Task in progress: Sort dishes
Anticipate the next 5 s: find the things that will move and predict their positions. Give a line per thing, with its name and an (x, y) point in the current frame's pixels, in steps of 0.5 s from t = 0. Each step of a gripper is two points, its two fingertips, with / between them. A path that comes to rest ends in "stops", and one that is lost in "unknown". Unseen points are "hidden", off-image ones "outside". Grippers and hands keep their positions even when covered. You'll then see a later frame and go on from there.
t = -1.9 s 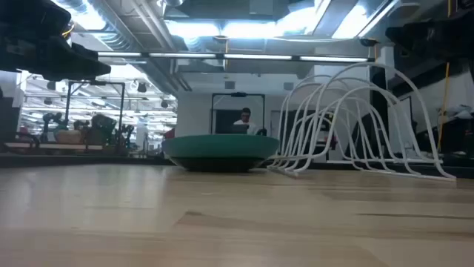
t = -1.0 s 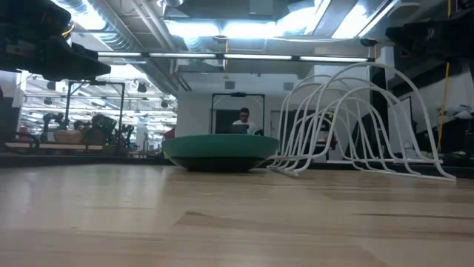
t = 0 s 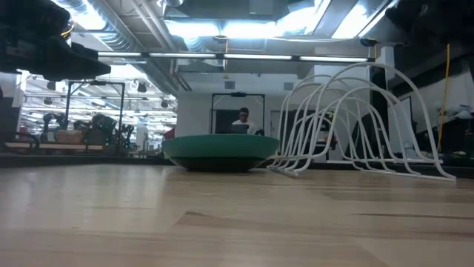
white plate: hidden hidden hidden hidden hidden hidden hidden (220, 133) (213, 113) (200, 94) (189, 82)
robot's left gripper: (109, 73)/(109, 73) (110, 74)/(109, 74) (111, 70)/(110, 70) (110, 70)/(110, 70) (110, 71)/(110, 71) (110, 71)/(110, 71) (110, 71)/(110, 70) (112, 65)/(111, 65) (114, 65)/(114, 65) (122, 62)/(122, 62) (124, 76)/(126, 64)
robot's right gripper: (400, 2)/(387, 9) outside (267, 19)/(262, 17) (234, 104)/(227, 102) (241, 126)/(233, 125) (245, 144)/(237, 142) (241, 143)/(241, 143) (240, 136)/(239, 136) (231, 105)/(231, 105) (228, 89)/(228, 89) (227, 82)/(227, 82)

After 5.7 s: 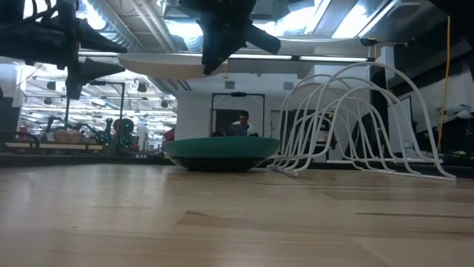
white plate: (173, 65) (154, 66) (154, 58) (153, 58) (170, 44) (202, 30) (282, 22) (311, 35) (345, 69) (352, 102) (368, 117)
white wire dish rack: (360, 123) (360, 123) (360, 123) (360, 123) (360, 123) (360, 123) (360, 123) (360, 123) (360, 123) (364, 122) (370, 121)
robot's left gripper: (126, 69)/(127, 53) (130, 84)/(133, 70) (137, 71)/(138, 69) (137, 71)/(137, 69) (139, 60)/(140, 59) (178, 30)/(179, 28) (256, 11)/(257, 10) (280, 26)/(281, 26) (314, 58)/(315, 57) (320, 78)/(324, 77) (325, 66)/(334, 62)
robot's right gripper: (206, 73)/(206, 73) (184, 62)/(183, 62) (184, 63)/(184, 63) (185, 65)/(178, 57) (193, 16)/(188, 6) outside outside outside outside outside outside

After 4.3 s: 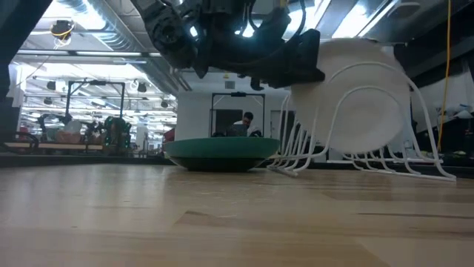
white plate: (350, 96) (354, 110) (390, 127) stops
pink plate: hidden hidden hidden hidden hidden hidden (212, 133) (209, 84) (215, 65) (214, 69) (214, 69)
white wire dish rack: (360, 123) (370, 121) stops
robot's left gripper: (317, 78)/(321, 77) (326, 72)/(331, 69) (320, 44)/(332, 37) (252, 89)/(257, 89) (218, 134)/(220, 137) (215, 156)/(215, 159) (215, 143)/(215, 143) (216, 92)/(216, 92) (223, 77)/(223, 77) stops
robot's right gripper: outside (330, 0)/outside outside (333, 24)/(324, 19) (324, 69)/(315, 62) (322, 74)/(313, 67) (311, 57)/(306, 51) (289, 45)/(289, 48) (257, 22)/(258, 31) (244, 49)/(248, 54) (247, 29)/(250, 34)

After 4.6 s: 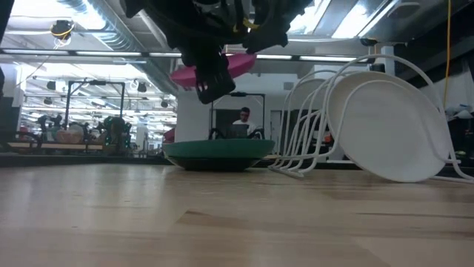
pink plate: (213, 70) (214, 69) (215, 68) (209, 61) (209, 58) (234, 58) (275, 30) (302, 44) (325, 69) (344, 91) (348, 107)
robot's left gripper: (226, 76)/(226, 76) (226, 77)/(226, 77) (226, 77)/(226, 77) (227, 77)/(227, 77) (225, 73)/(228, 82) (232, 47)/(240, 55) (205, 34)/(213, 40) (191, 50)/(199, 56) stops
robot's right gripper: (244, 49)/(248, 54) (249, 31)/(253, 35) (244, 56)/(248, 59) (237, 57)/(237, 57) (230, 47)/(231, 47) (241, 48)/(241, 48) (286, 15)/(287, 15) outside (330, 17)/(330, 16) (342, 58)/(342, 58) (348, 77)/(347, 75)

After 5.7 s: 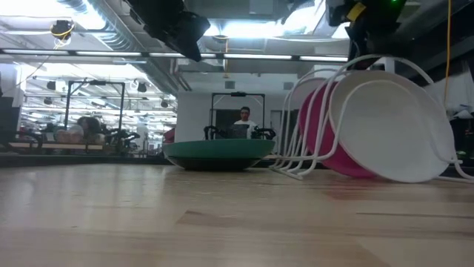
teal plate: (218, 151) (218, 151) (218, 151) (218, 151) (218, 151) (218, 148) (215, 127) (213, 86) (215, 69) (218, 65) (219, 63)
robot's left gripper: (191, 52)/(199, 58) (191, 55)/(199, 61) (191, 115)/(193, 121) (202, 132)/(200, 136) (206, 140)/(203, 143) (208, 154)/(207, 155) (210, 138)/(210, 138) (203, 93)/(203, 93) (210, 86)/(210, 86) (212, 83)/(212, 83) (212, 83)/(212, 83)
robot's right gripper: (352, 78)/(349, 72) (337, 47)/(334, 42) (306, 45)/(303, 42) (304, 57)/(301, 55) (303, 59)/(300, 57) (297, 56)/(295, 53) (281, 55)/(282, 53) (267, 53)/(269, 55) (258, 38)/(259, 43) (255, 35)/(257, 39) (252, 31)/(254, 34)

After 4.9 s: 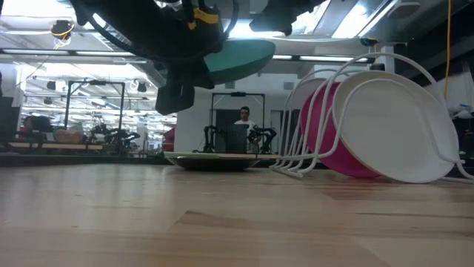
teal plate: (218, 63) (220, 64) (229, 58) (232, 55) (231, 49) (243, 55) (279, 50) (310, 75) (330, 113) (330, 120) (325, 120)
robot's left gripper: (212, 83)/(212, 83) (212, 83)/(212, 83) (215, 77)/(215, 77) (219, 72)/(219, 72) (219, 71)/(218, 79) (216, 68)/(221, 80) (211, 81)/(217, 92) (208, 84)/(214, 95) stops
robot's right gripper: (250, 27)/(251, 31) (258, 42)/(260, 45) (261, 48)/(264, 52) (254, 58)/(257, 61) (244, 39)/(245, 40) (253, 32)/(253, 32) (285, 17)/(285, 16) (306, 37)/(306, 37) (313, 82)/(312, 81) (313, 88)/(311, 86) (307, 76)/(305, 74)

